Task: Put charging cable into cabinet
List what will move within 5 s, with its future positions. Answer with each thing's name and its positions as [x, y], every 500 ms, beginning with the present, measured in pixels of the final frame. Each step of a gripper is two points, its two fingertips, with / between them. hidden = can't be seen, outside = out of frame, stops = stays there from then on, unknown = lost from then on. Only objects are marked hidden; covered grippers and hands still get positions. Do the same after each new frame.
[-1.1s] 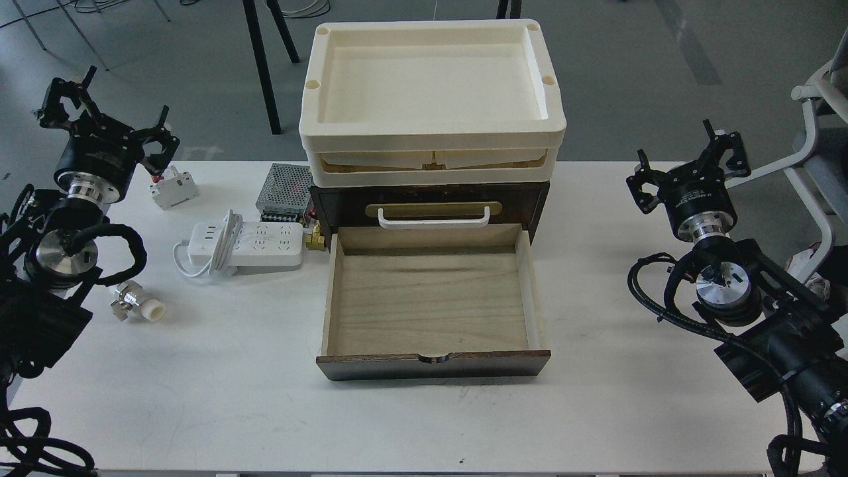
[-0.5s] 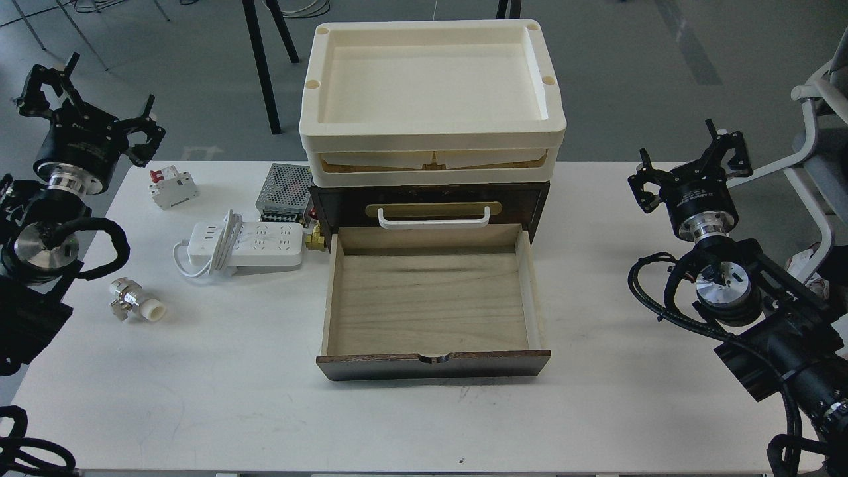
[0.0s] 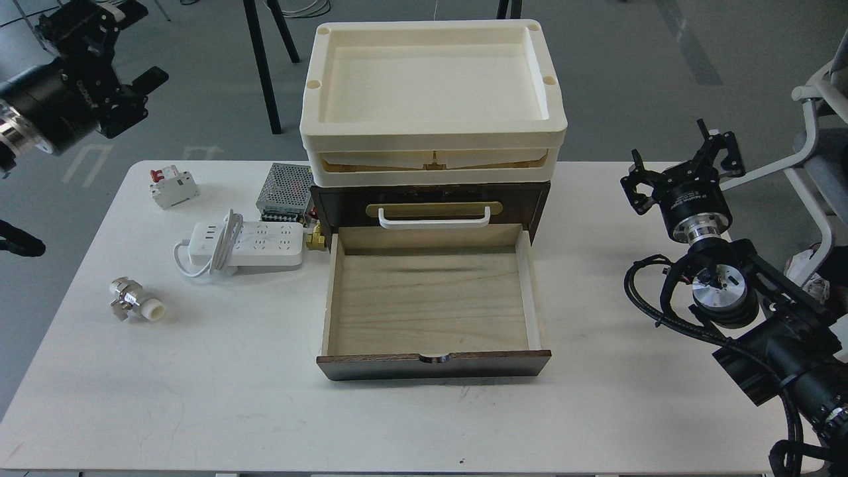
white power strip with cable: [242, 245] [242, 245] [242, 245] [242, 245] [206, 213] [167, 179] [140, 74] [336, 59] [564, 222] [526, 320] [494, 305]
robot's left gripper: [153, 32]/[169, 91] [254, 184]/[212, 185] [247, 244]/[207, 234] [249, 251]/[228, 245] [234, 242]/[234, 242] [154, 184]/[153, 184] [85, 23]/[84, 23] [320, 7]/[320, 7] [539, 204]/[538, 203] [507, 288]/[507, 287] [466, 290]/[465, 289]

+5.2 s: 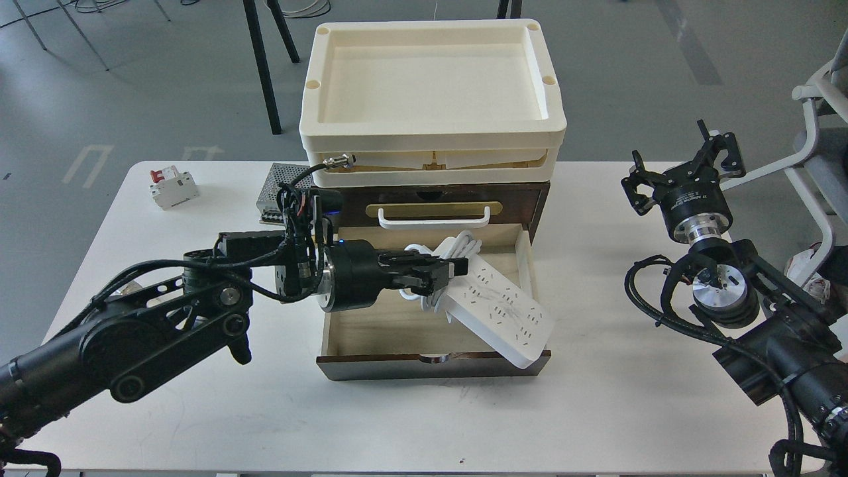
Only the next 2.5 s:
white power strip with cable: [481, 299] [470, 270] [442, 274] [423, 287] [417, 293] [412, 298]
robot's left gripper: [455, 275]/[454, 275] [431, 261]/[429, 261] [408, 254]/[404, 254] [399, 261]/[391, 262] [407, 266]/[375, 269] [377, 116]/[373, 155]

